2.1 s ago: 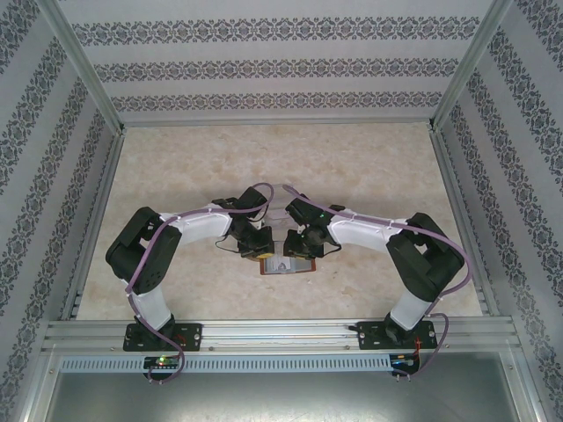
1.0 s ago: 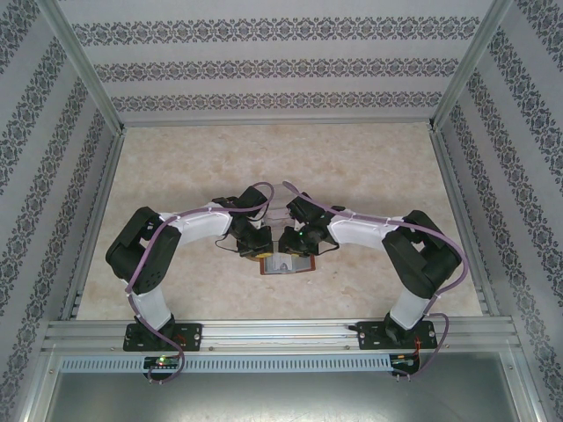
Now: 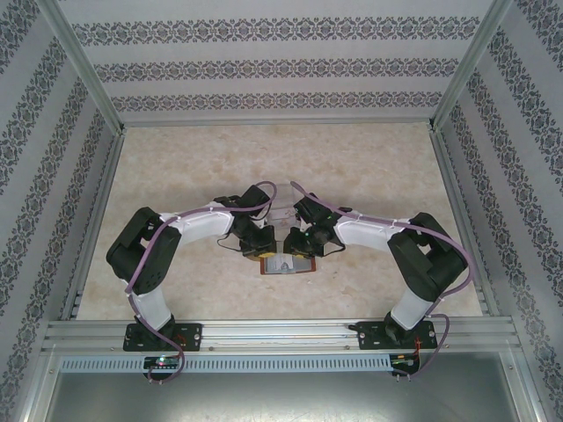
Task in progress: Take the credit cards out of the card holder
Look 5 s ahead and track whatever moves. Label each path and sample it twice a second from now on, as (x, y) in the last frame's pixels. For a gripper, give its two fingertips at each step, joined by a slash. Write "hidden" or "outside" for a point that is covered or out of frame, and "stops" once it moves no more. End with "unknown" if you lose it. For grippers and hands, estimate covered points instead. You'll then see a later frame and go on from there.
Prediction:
white patterned credit card: (283, 256) (283, 256) (284, 256) (290, 256) (296, 255) (297, 255) (297, 256) (297, 254) (297, 244) (293, 226) (288, 207)
robot's left gripper: (273, 254)/(274, 254) (274, 257)/(275, 257) (274, 257)/(275, 257) (274, 257)/(275, 257) (274, 257)/(275, 257) (274, 257)/(275, 257) (274, 257)/(275, 257) (273, 257)/(274, 256) (269, 249)/(271, 248) (255, 251)/(257, 250) (250, 248)/(252, 247)
robot's right gripper: (287, 252)/(293, 254) (286, 254)/(290, 255) (289, 252)/(290, 253) (298, 252)/(298, 252) (303, 251)/(304, 251) (304, 250)/(305, 250) (297, 253)/(300, 254) (297, 252)/(298, 253) (298, 244)/(299, 244) (291, 220)/(291, 220) (283, 204)/(283, 204)

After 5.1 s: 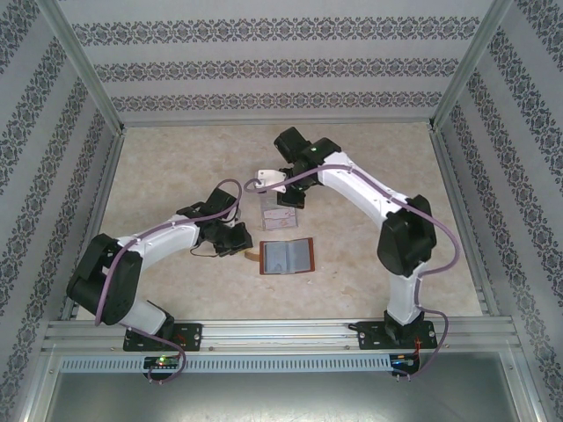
robot's left gripper: (248, 248)/(250, 247) (245, 246)/(248, 245) (243, 245)/(245, 244) (243, 245)/(246, 245) (243, 246)/(245, 245) (244, 246)/(246, 245) (244, 248)/(246, 247) (245, 246)/(247, 245) (245, 245)/(247, 244) (252, 239)/(254, 238) (262, 245)/(264, 244)
robot's right gripper: (281, 201)/(281, 201) (279, 193)/(279, 193) (282, 202)/(282, 202) (290, 203)/(290, 203) (285, 212)/(286, 208) (287, 203)/(289, 197) (289, 198)/(290, 191) (286, 200)/(288, 191) (286, 199)/(288, 187) (291, 195)/(295, 184) (290, 206)/(297, 202)

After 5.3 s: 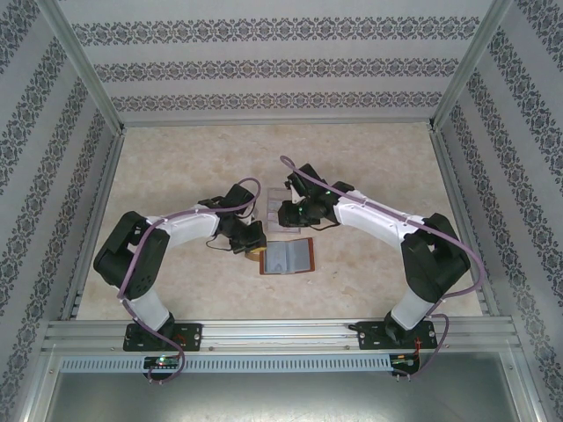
robot's right gripper: (282, 220)/(288, 220) (271, 244)/(276, 244) (269, 254)/(279, 255) (272, 255)/(287, 256) (273, 256)/(291, 257) (274, 256)/(293, 257) (274, 253)/(287, 254) (270, 252)/(279, 253) (272, 255)/(285, 256) (273, 256)/(288, 257) (274, 256)/(292, 257)

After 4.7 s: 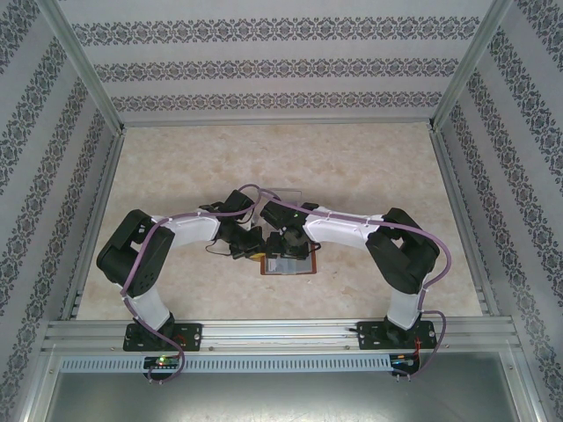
robot's right gripper: (273, 256)/(291, 257) (275, 257)/(293, 258) (282, 256)/(297, 257) (292, 257)/(308, 257) (304, 258)/(323, 256) (291, 248)/(300, 249) (280, 252)/(287, 254) (280, 253)/(287, 255) (283, 252)/(293, 255) stops

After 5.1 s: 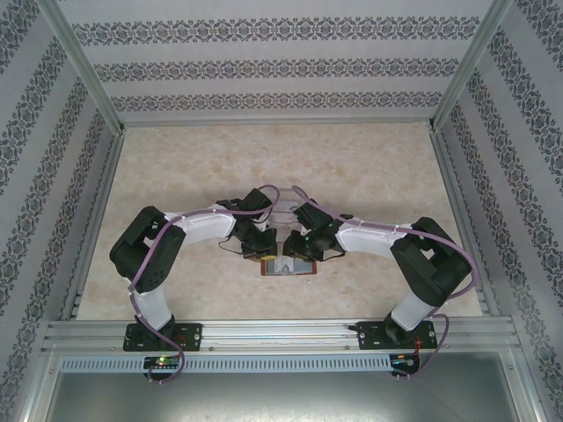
white patterned credit card: (285, 258) (289, 257) (293, 256) (296, 255) (296, 255) (296, 255) (297, 253) (298, 250) (299, 245) (298, 225) (294, 210)
robot's left gripper: (275, 257)/(275, 257) (275, 257)/(275, 257) (275, 257)/(275, 257) (276, 256)/(276, 256) (275, 256)/(275, 256) (275, 257)/(275, 257) (274, 257)/(274, 257) (270, 254)/(270, 254) (260, 258)/(260, 258) (257, 256)/(257, 256) (256, 256)/(256, 256)
robot's right gripper: (286, 254)/(293, 256) (285, 252)/(290, 254) (292, 250)/(293, 250) (303, 247)/(303, 248) (298, 251)/(302, 251) (297, 254)/(300, 254) (297, 253)/(299, 253) (296, 246)/(297, 246) (299, 247)/(300, 246) (298, 224)/(298, 223) (290, 203)/(290, 202)

